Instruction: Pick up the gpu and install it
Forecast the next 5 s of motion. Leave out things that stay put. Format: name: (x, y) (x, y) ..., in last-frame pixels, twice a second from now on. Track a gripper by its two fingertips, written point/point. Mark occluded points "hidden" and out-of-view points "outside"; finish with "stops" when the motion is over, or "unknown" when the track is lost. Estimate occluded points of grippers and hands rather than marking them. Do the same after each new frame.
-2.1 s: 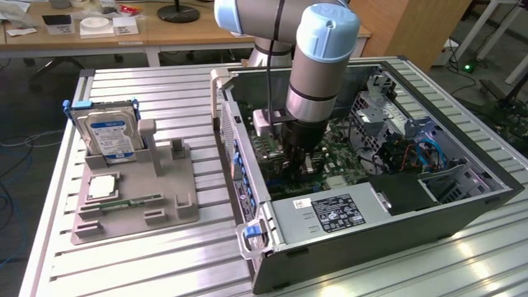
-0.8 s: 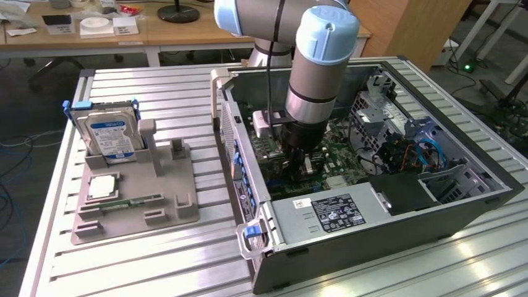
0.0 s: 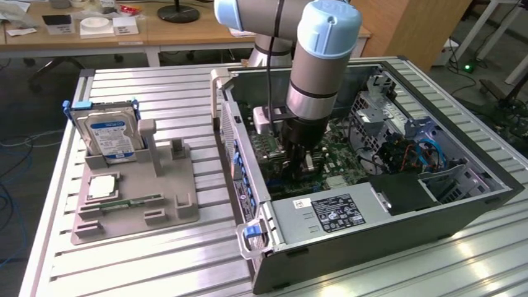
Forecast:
gripper: (289, 172)/(292, 182) (289, 169)/(293, 179) (290, 166)/(294, 176) (292, 162)/(296, 172) (294, 155)/(298, 165) (295, 151)/(299, 161) (296, 154)/(298, 158) stops

